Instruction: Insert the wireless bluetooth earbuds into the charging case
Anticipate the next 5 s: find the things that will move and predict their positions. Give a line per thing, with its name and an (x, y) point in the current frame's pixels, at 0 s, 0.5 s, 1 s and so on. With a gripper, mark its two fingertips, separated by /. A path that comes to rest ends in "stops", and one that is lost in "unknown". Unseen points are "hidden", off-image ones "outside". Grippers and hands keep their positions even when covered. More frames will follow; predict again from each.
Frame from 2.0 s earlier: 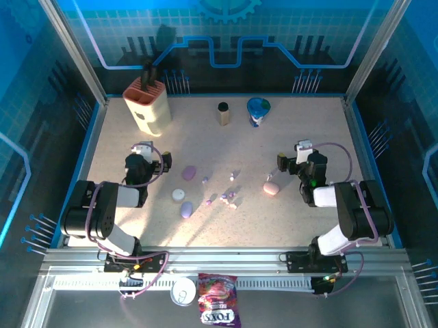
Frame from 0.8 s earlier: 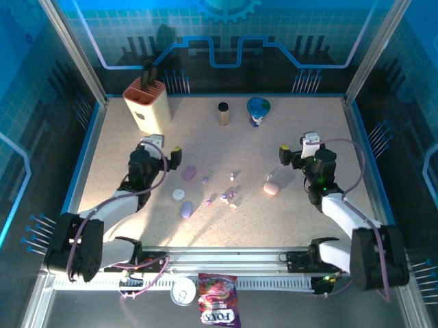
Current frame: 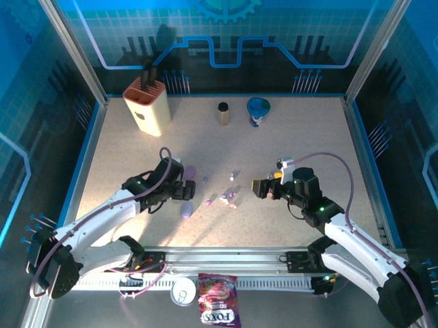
lavender charging case: (187, 210) hidden hidden hidden (207, 195) (223, 194) (229, 192) (232, 190) (233, 189) (240, 180) (244, 170)
robot's left gripper: (165, 184)/(189, 187) (170, 208)/(192, 211) (177, 211)/(189, 213) (181, 210)/(190, 211) (206, 195)/(212, 201) (223, 192)/(226, 201) (230, 189)/(232, 198) (231, 189)/(234, 198) (231, 187)/(234, 197) (224, 177)/(236, 199) (229, 168)/(240, 188)
robot's right gripper: (255, 180)/(274, 175) (249, 188)/(268, 183) (247, 186)/(267, 182) (246, 185)/(265, 183) (241, 181)/(255, 182) (234, 188)/(243, 190) (231, 190)/(238, 192) (232, 189)/(237, 191) (235, 187)/(237, 188) (246, 178)/(247, 180) (250, 167)/(250, 170)

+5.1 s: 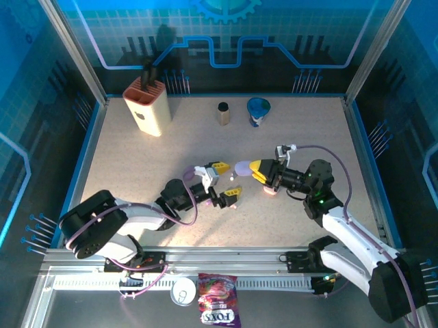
robot's left gripper: (231, 168)/(242, 188) (242, 160)/(250, 178) (245, 160)/(251, 173) (246, 162)/(250, 172) (246, 161)/(251, 173) (247, 161)/(252, 173) (247, 161)/(252, 173) (248, 164)/(252, 173) (240, 163)/(244, 171) stops
robot's right gripper: (251, 166)/(251, 168) (253, 161)/(252, 164) (253, 162)/(251, 164) (253, 162)/(252, 164) (253, 162)/(252, 165) (253, 163)/(251, 165) (253, 163)/(251, 166) (255, 159)/(251, 168) (257, 153)/(267, 154) (239, 171)/(256, 153) (240, 170)/(258, 151)

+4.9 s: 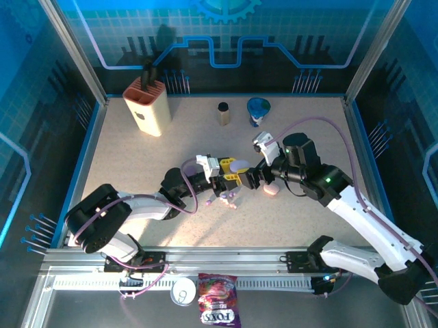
robot's left gripper: (241, 165)/(244, 173) (240, 164)/(243, 173) (240, 166)/(242, 175) (239, 169)/(241, 178) (240, 172)/(242, 181) (240, 173)/(241, 181) (240, 172)/(241, 181) (240, 173)/(241, 182) (240, 172)/(241, 182) (238, 168)/(242, 183) (238, 168)/(241, 182)
robot's right gripper: (240, 171)/(258, 152) (240, 160)/(260, 140) (240, 155)/(260, 137) (243, 163)/(257, 143) (239, 181)/(247, 153) (240, 178)/(248, 151) (241, 169)/(249, 147) (241, 168)/(245, 155) (242, 163)/(242, 163) (241, 158)/(241, 158) (240, 159)/(240, 159)

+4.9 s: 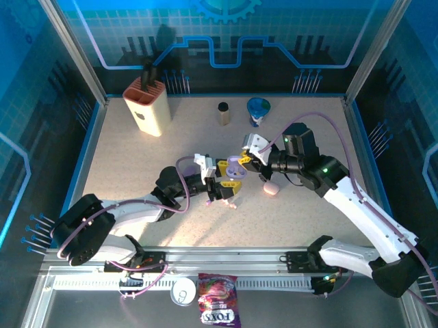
lavender charging case: (236, 168) (236, 168) (236, 169) (234, 167) (222, 160) (211, 154) (201, 150) (198, 150) stops
robot's left gripper: (238, 168)/(241, 182) (239, 169)/(241, 181) (239, 171)/(241, 180) (237, 168)/(239, 176) (225, 162)/(228, 169) (214, 157)/(218, 165) (204, 152)/(208, 158) (200, 153)/(204, 159) stops
robot's right gripper: (240, 159)/(240, 159) (239, 160)/(239, 160) (239, 161)/(239, 161) (239, 167)/(246, 147) (258, 154)/(269, 147) (234, 173)/(245, 173) (215, 176)/(224, 178) (203, 176)/(210, 178) (202, 177)/(207, 179) (201, 179)/(204, 180) (205, 179)/(208, 179)

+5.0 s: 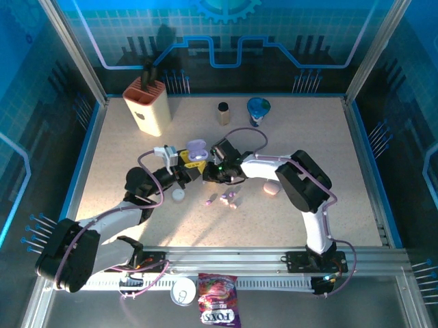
lavender charging case: (197, 151) (200, 153) (208, 154) (216, 158) (219, 160) (220, 160) (219, 158) (213, 156) (208, 155) stops
lavender earbud: (205, 180) hidden hidden (235, 161) (228, 163) (223, 163) (218, 163) (212, 161) (208, 161) stops
robot's left gripper: (200, 153)/(204, 160) (202, 157)/(206, 163) (208, 156)/(212, 162) (218, 162)/(221, 168) (222, 166)/(224, 173) (222, 165)/(224, 172) (221, 162)/(222, 169) (214, 160)/(216, 167) (211, 157)/(214, 165) stops
robot's right gripper: (205, 179)/(207, 179) (234, 170)/(237, 170) (250, 168)/(253, 167) (241, 157)/(243, 155) (228, 162)/(230, 160) (225, 164)/(227, 163) (224, 166)/(234, 157) (241, 169)/(252, 167) (224, 186)/(233, 185) (219, 195)/(227, 195) (216, 196)/(225, 196)

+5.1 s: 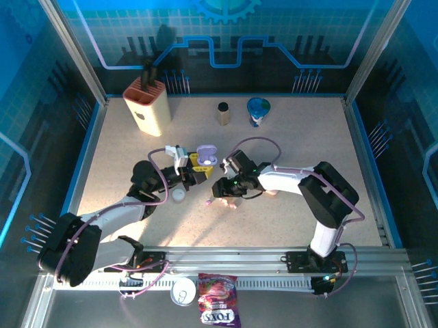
lavender charging case: (207, 155) (193, 148) (168, 136) (153, 132) (152, 133) (153, 133) (154, 134) (175, 140) (196, 146) (209, 150) (211, 151)
lavender earbud: (207, 162) (194, 154) (171, 141) (157, 137) (156, 137) (156, 137) (157, 139) hidden hidden hidden hidden
robot's left gripper: (210, 158)/(212, 166) (196, 151)/(200, 157) (171, 139)/(177, 141) (157, 136)/(164, 137) (157, 137)/(163, 138) (157, 137)/(164, 138) (158, 138)/(165, 139) (172, 141)/(178, 143) (198, 149)/(203, 154) (212, 153)/(218, 160) (214, 154)/(219, 161)
robot's right gripper: (215, 194)/(223, 194) (209, 189)/(218, 189) (216, 193)/(226, 189) (217, 196)/(225, 190) (214, 196)/(219, 190) (217, 196)/(221, 192) (218, 195)/(221, 192) (223, 180)/(225, 179) (210, 161)/(213, 160) (210, 156)/(212, 155) (208, 156)/(210, 155)

